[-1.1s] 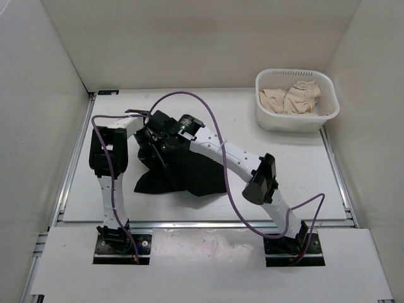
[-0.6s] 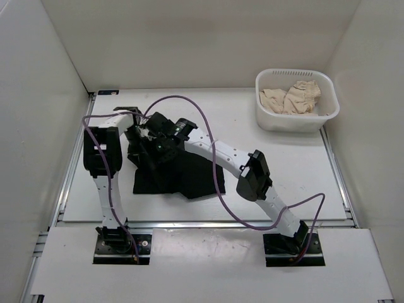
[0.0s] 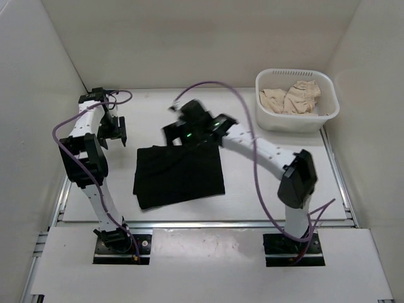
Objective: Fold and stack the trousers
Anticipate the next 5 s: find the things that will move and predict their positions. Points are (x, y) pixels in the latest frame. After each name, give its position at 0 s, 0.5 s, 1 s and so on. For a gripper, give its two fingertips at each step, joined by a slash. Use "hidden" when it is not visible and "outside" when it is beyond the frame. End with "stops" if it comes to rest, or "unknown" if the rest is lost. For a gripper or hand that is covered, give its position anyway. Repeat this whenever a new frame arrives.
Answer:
black trousers: (179, 174) (179, 174) (179, 169) (177, 168) stops
robot's left gripper: (109, 148)/(126, 145) (138, 154)/(147, 151) (143, 143)/(143, 143) (136, 137)/(148, 134) (123, 161)/(137, 156) (136, 191)/(145, 187) (141, 192)/(141, 191) (134, 188)/(141, 183) (111, 169)/(122, 162) (54, 163)/(76, 152) (47, 164)/(70, 152)
robot's right gripper: (166, 154)/(184, 146) (209, 187)/(227, 186) (221, 193)/(221, 193) (210, 188)/(224, 188) (191, 120)/(207, 116) (159, 141)/(170, 141) (164, 136)/(164, 136) (159, 126)/(171, 131) (199, 108)/(218, 107) (282, 153)/(306, 156) (285, 151)/(310, 155)

